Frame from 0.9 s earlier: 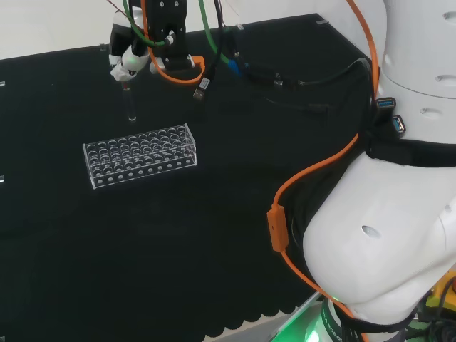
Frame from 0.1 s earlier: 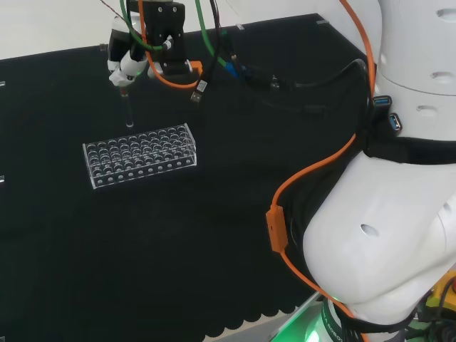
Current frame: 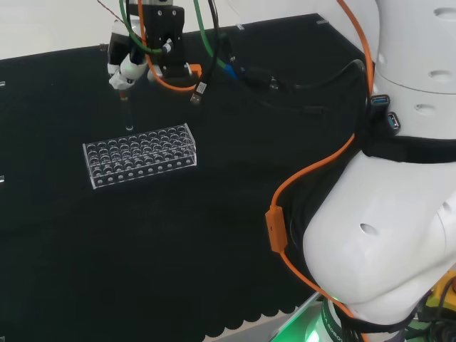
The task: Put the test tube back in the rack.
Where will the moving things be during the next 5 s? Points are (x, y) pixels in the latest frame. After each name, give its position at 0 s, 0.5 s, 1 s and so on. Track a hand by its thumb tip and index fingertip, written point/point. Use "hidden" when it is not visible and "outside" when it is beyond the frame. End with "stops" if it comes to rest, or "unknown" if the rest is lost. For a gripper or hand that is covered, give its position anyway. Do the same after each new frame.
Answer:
clear test tube: (124, 99) (125, 113) (132, 118) (132, 117) (131, 116) (131, 117) (130, 119) (131, 122) (131, 126) (132, 133) (134, 141)
five-fingered robot hand: (118, 85)/(118, 78) (119, 100)/(120, 93) (126, 105)/(127, 98) (127, 105)/(127, 97) (127, 104)/(128, 96) (126, 104)/(127, 97) (125, 105)/(126, 98) (125, 108)/(125, 101) (124, 111)/(125, 104) (125, 116)/(125, 109) (127, 123)/(127, 116)

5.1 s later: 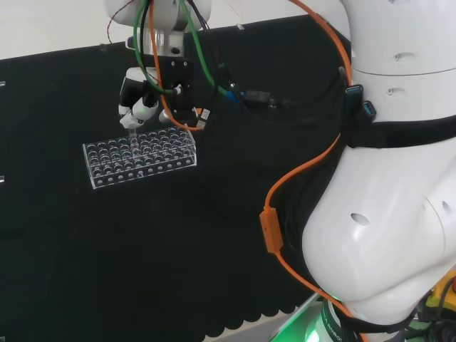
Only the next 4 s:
five-fingered robot hand: (128, 124)/(128, 117) (127, 125)/(127, 118) (125, 128)/(125, 121) (124, 131)/(124, 124) (123, 133)/(122, 125) (122, 132)/(119, 123) (122, 131)/(117, 121) (123, 124)/(114, 111) (124, 116)/(111, 97)

